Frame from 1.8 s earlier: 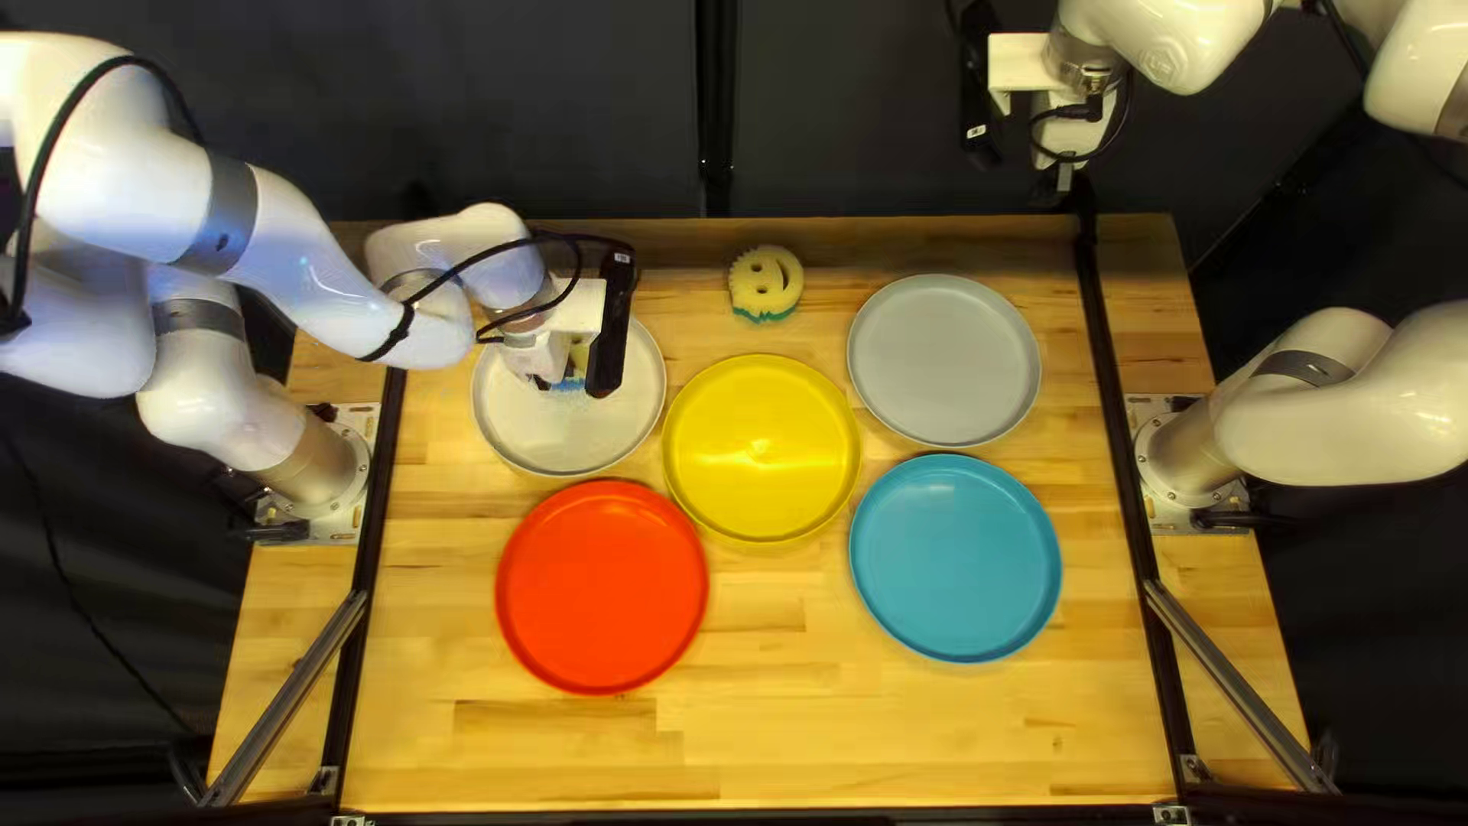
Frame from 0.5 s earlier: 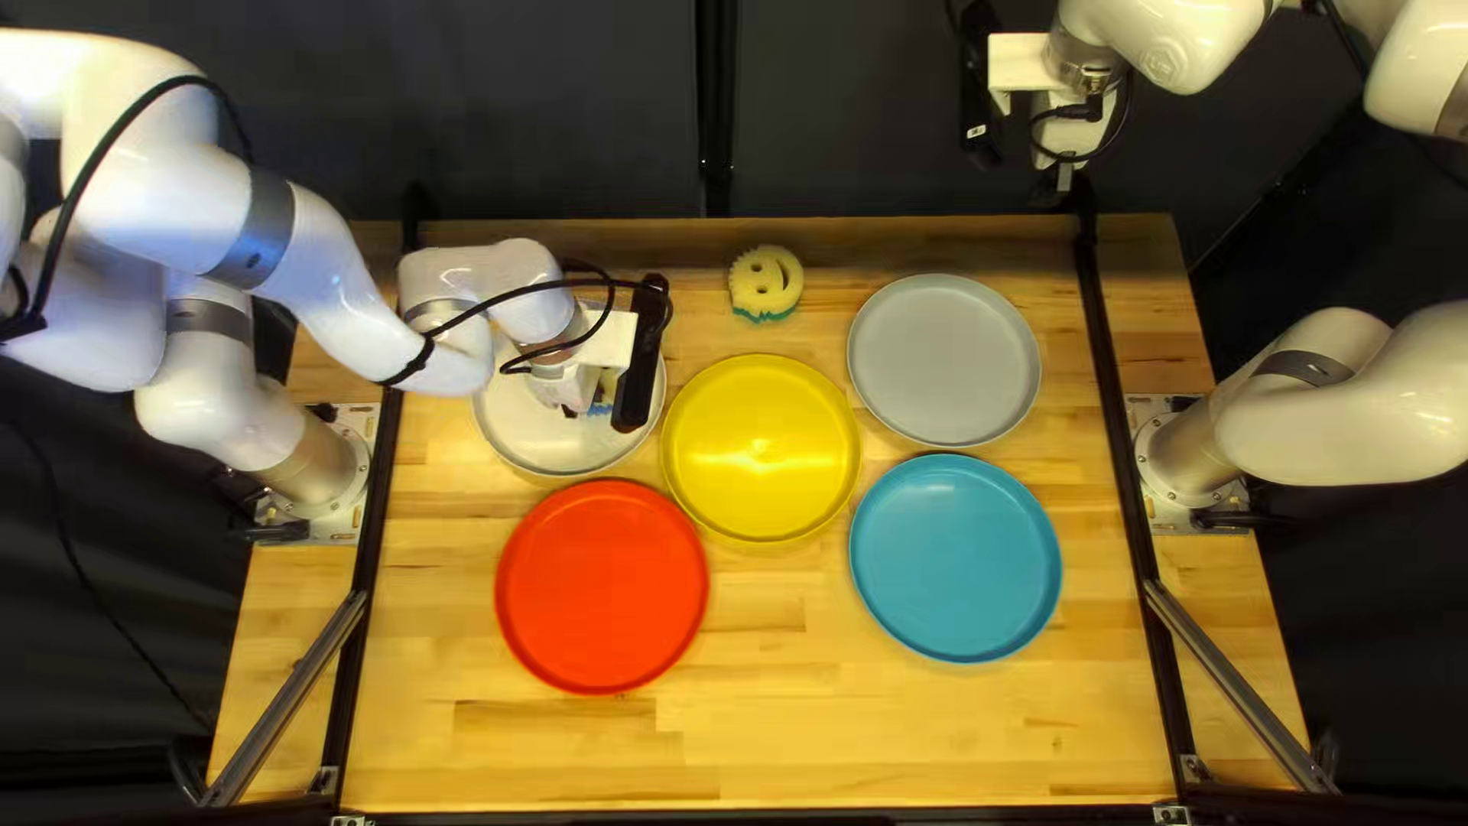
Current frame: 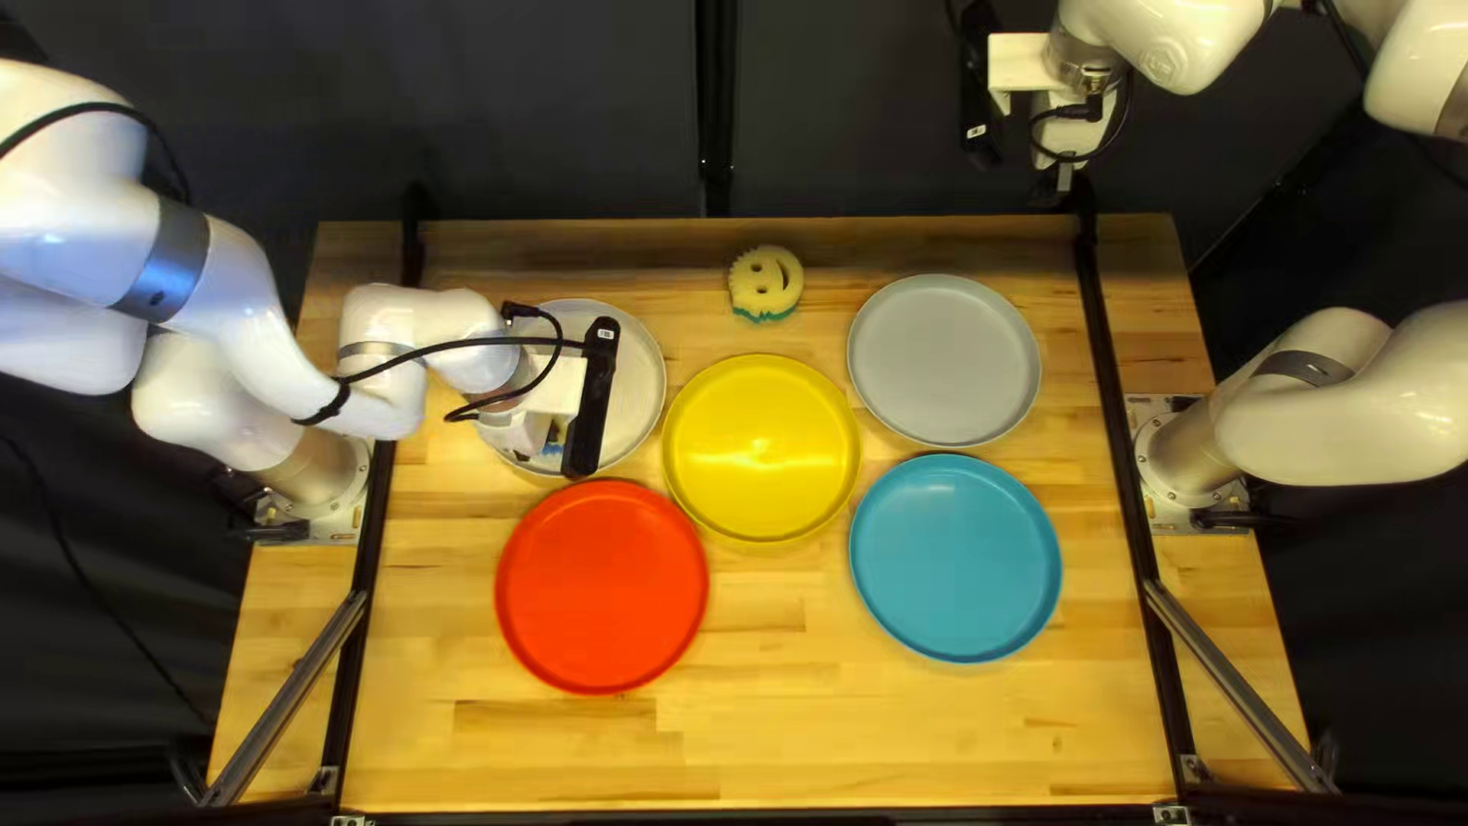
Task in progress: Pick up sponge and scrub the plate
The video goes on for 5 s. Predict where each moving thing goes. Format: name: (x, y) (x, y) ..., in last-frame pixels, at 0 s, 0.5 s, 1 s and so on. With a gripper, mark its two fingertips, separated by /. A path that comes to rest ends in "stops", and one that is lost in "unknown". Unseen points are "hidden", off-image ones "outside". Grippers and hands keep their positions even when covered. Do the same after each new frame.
yellow and blue smiley sponge: (546, 441) (595, 427) (564, 431) (525, 403) (557, 406) (620, 445) (673, 477) (694, 485) (716, 493) (716, 475) (716, 473)
robot's left gripper: (543, 433)/(543, 433) (597, 418)/(597, 418) (558, 425)/(558, 425) (521, 391)/(521, 391) (563, 399)/(563, 399) (648, 447)/(648, 447) (675, 456)/(675, 456) (688, 454)/(688, 454) (729, 483)/(729, 483) (712, 453)/(712, 453) (719, 468)/(719, 468)

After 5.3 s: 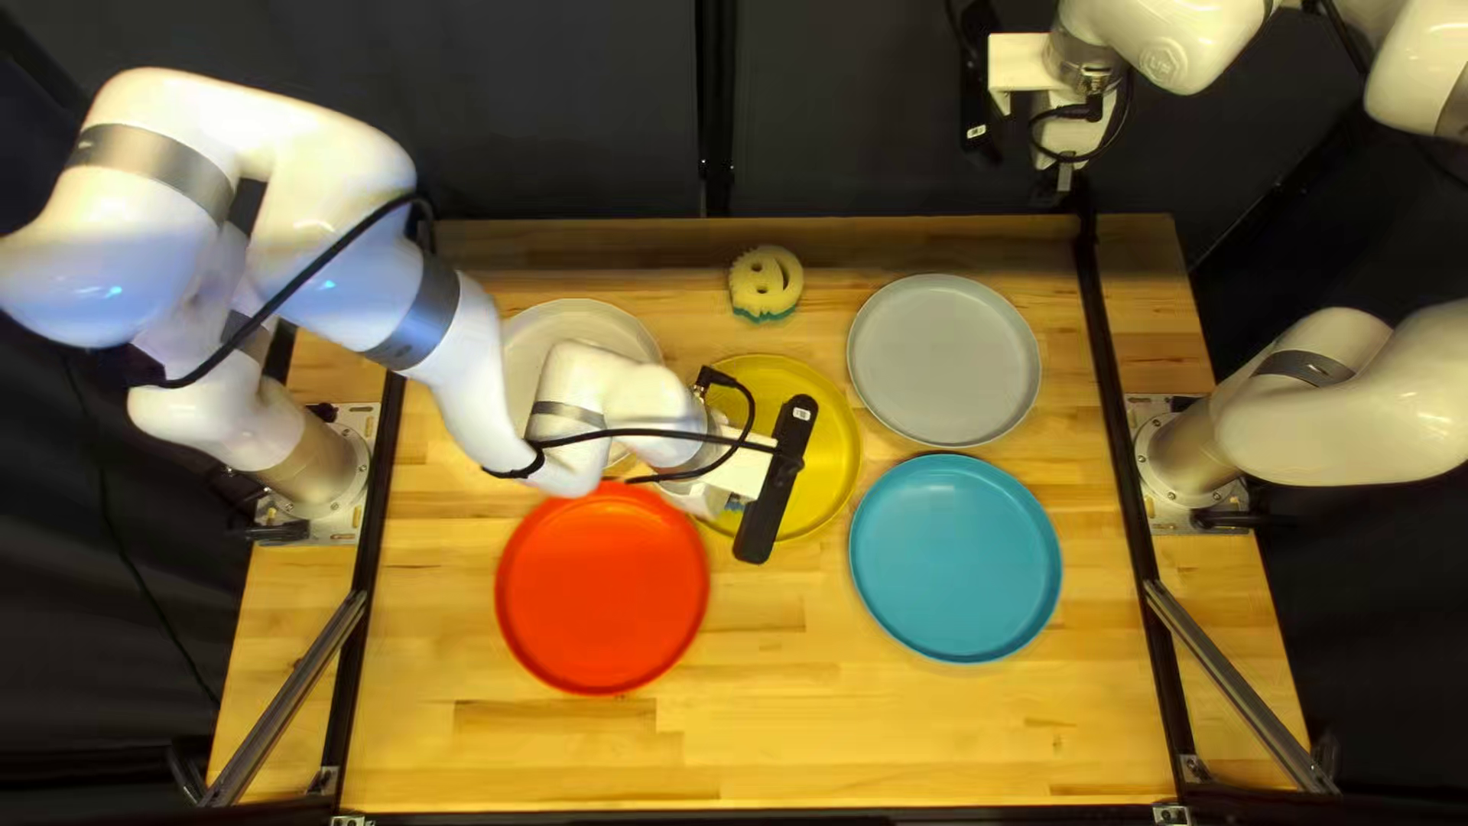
yellow and blue smiley sponge: (723, 496) (723, 476) (732, 447) (737, 466) (750, 454) (739, 477) (739, 494) (767, 484) (756, 486) (751, 491) (780, 480)
robot's left gripper: (725, 487)/(725, 487) (721, 459)/(721, 459) (731, 442)/(731, 442) (730, 495)/(730, 495) (746, 449)/(746, 449) (739, 440)/(739, 440) (722, 498)/(722, 498) (758, 463)/(758, 463) (765, 464)/(765, 464) (720, 497)/(720, 497) (772, 478)/(772, 478)

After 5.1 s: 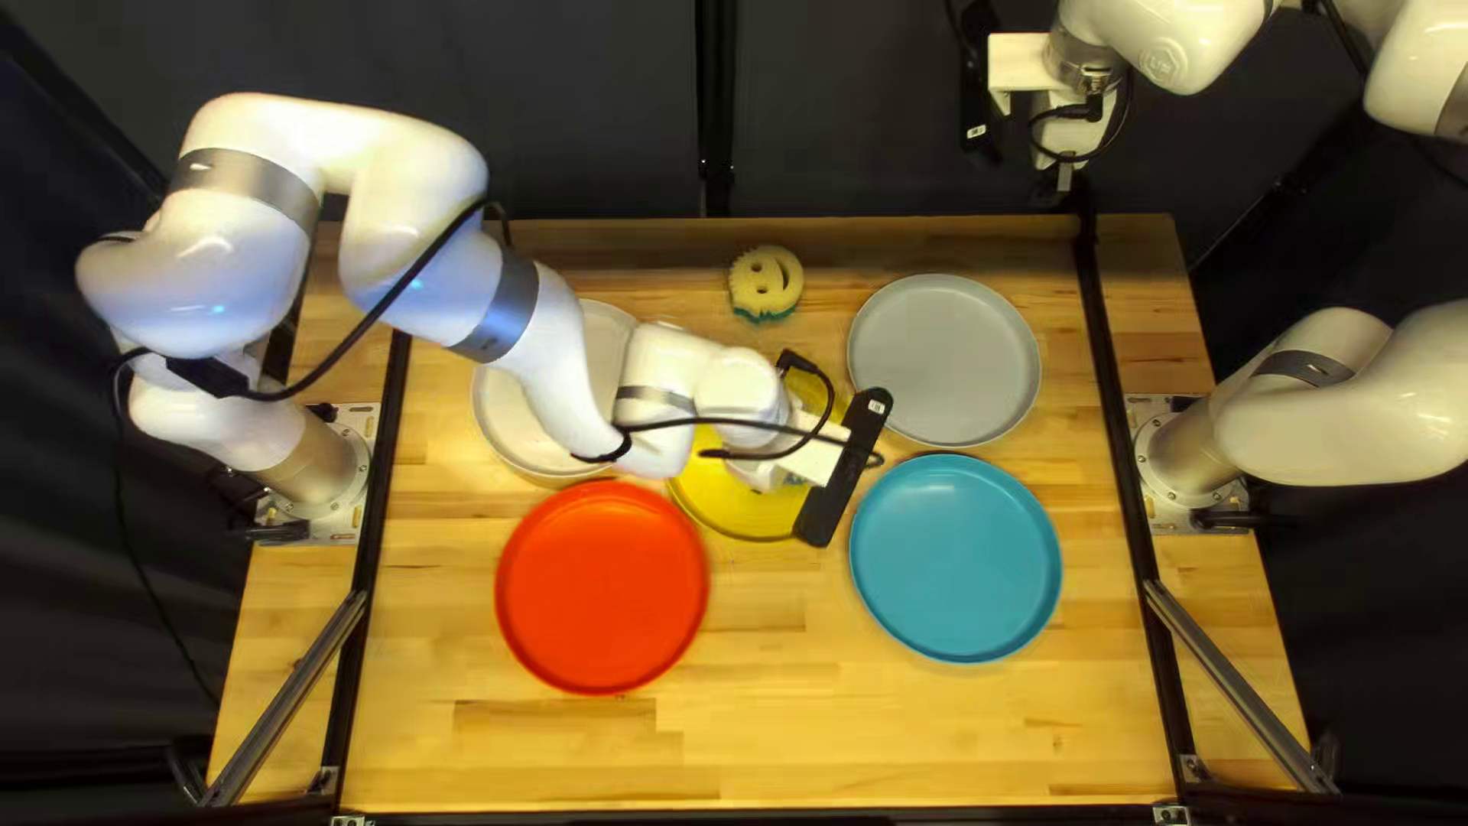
yellow and blue smiley sponge: (787, 477) (770, 472) (770, 497) (798, 477) (757, 500) (755, 499) (777, 487) (744, 487) (769, 476) (780, 464) (782, 453)
robot's left gripper: (780, 460)/(780, 460) (765, 457)/(765, 457) (759, 486)/(759, 486) (802, 459)/(802, 459) (755, 489)/(755, 489) (729, 486)/(729, 486) (794, 469)/(794, 469) (735, 474)/(735, 474) (751, 468)/(751, 468) (782, 447)/(782, 447) (726, 447)/(726, 447)

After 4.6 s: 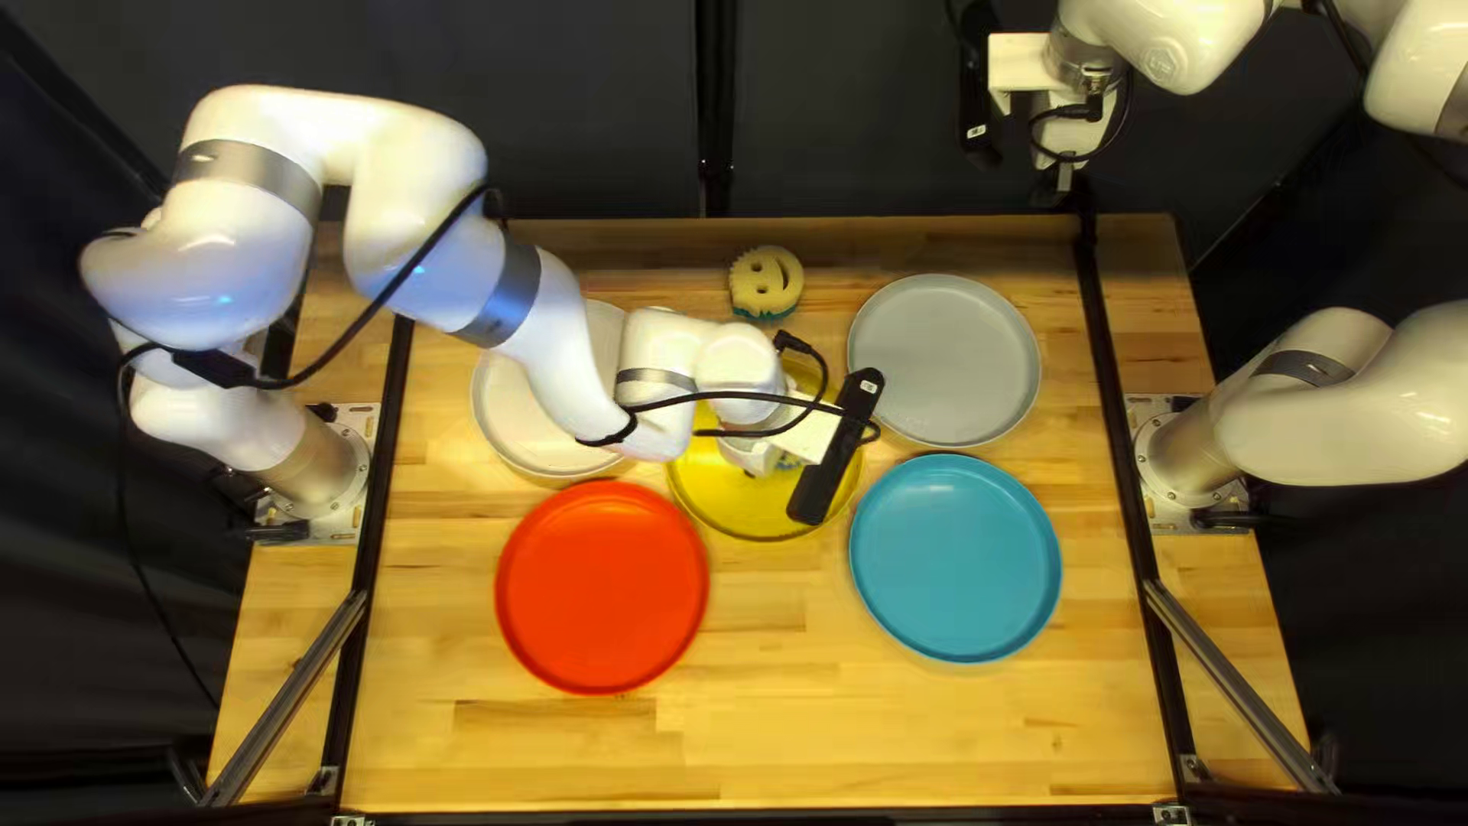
yellow and blue smiley sponge: (780, 461) (782, 451) (782, 441) (770, 433) (759, 426) (774, 439) (728, 456) (759, 455) (769, 461) (725, 481) (780, 470)
robot's left gripper: (770, 448)/(770, 448) (726, 445)/(726, 445) (785, 428)/(785, 428) (743, 417)/(743, 417) (736, 419)/(736, 419) (778, 433)/(778, 433) (718, 445)/(718, 445) (750, 445)/(750, 445) (762, 449)/(762, 449) (717, 473)/(717, 473) (775, 463)/(775, 463)

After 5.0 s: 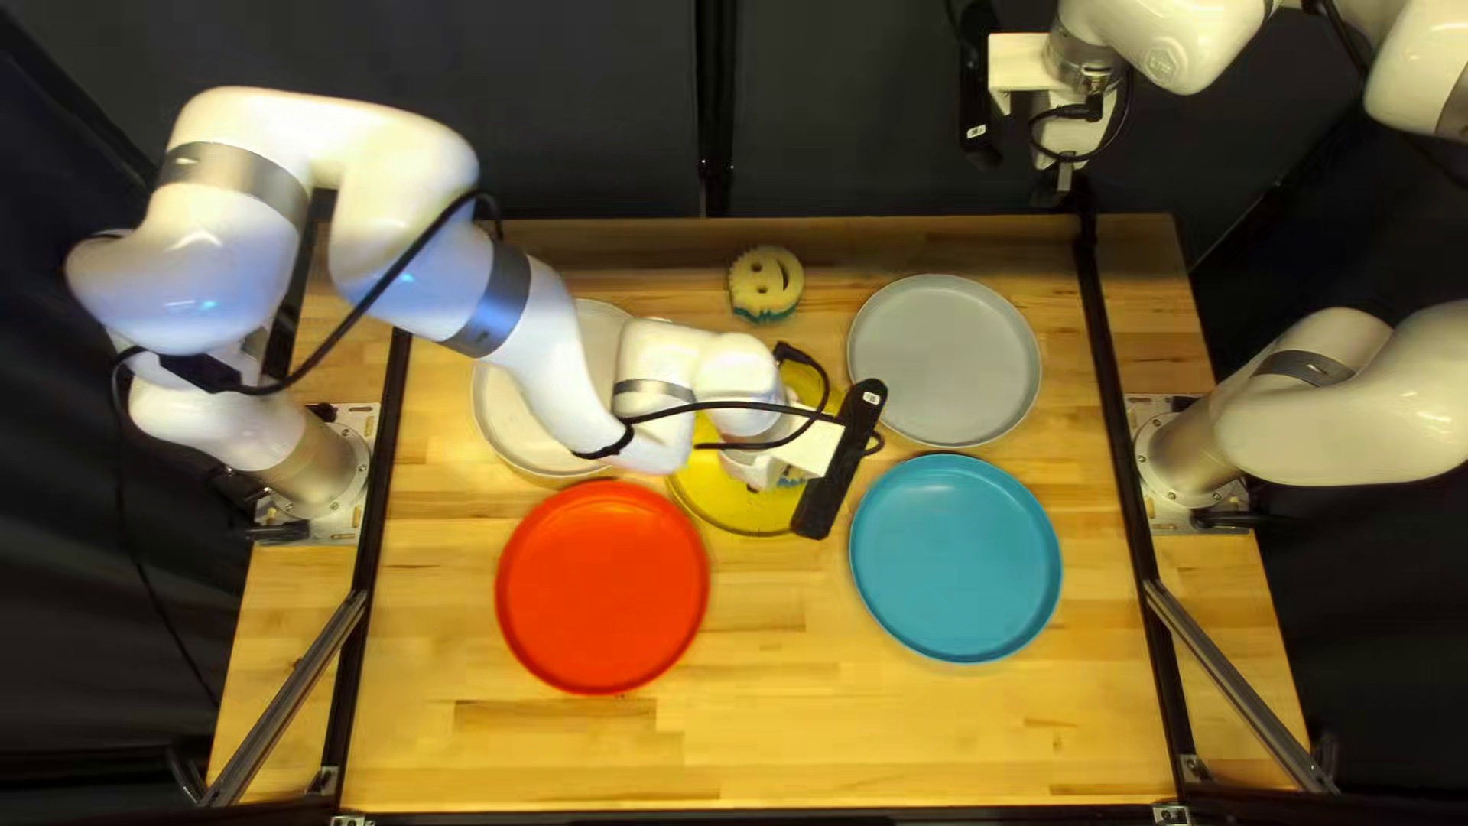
yellow and blue smiley sponge: (780, 470) (766, 487) (762, 497) (754, 503) (734, 497) (747, 489) (775, 478) (739, 475) (742, 463) (768, 445) (757, 428)
robot's left gripper: (775, 463)/(775, 463) (759, 479)/(759, 479) (723, 499)/(723, 499) (766, 494)/(766, 494) (742, 486)/(742, 486) (715, 478)/(715, 478) (785, 468)/(785, 468) (728, 467)/(728, 467) (717, 456)/(717, 456) (778, 438)/(778, 438) (741, 419)/(741, 419)

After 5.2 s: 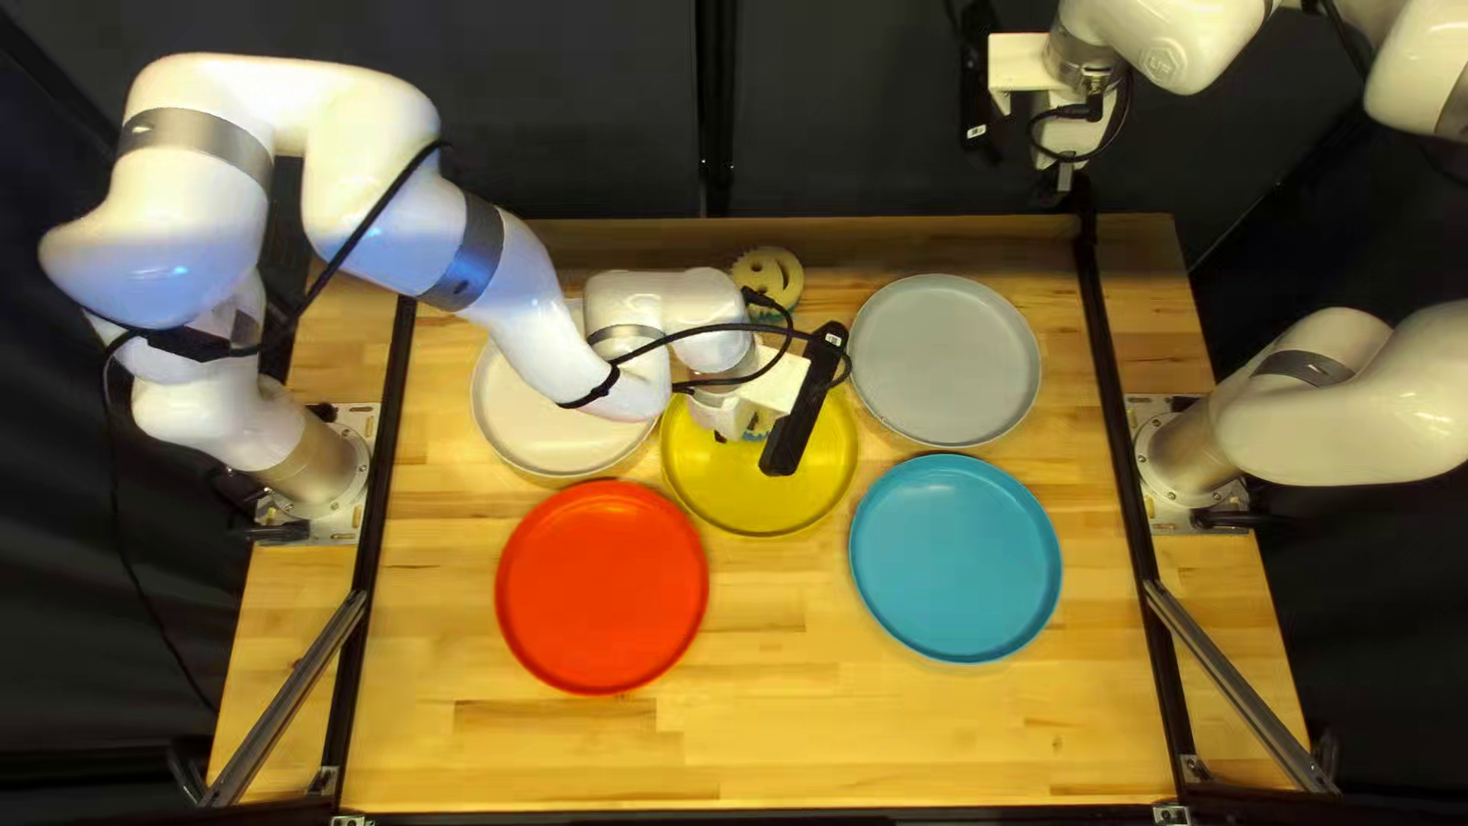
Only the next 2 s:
yellow and blue smiley sponge: (748, 422) (762, 487) (759, 567) (779, 642) (780, 645)
robot's left gripper: (740, 419)/(740, 419) (758, 474)/(758, 474) (760, 543)/(760, 543) (776, 622)/(731, 693) (750, 540)/(707, 611)

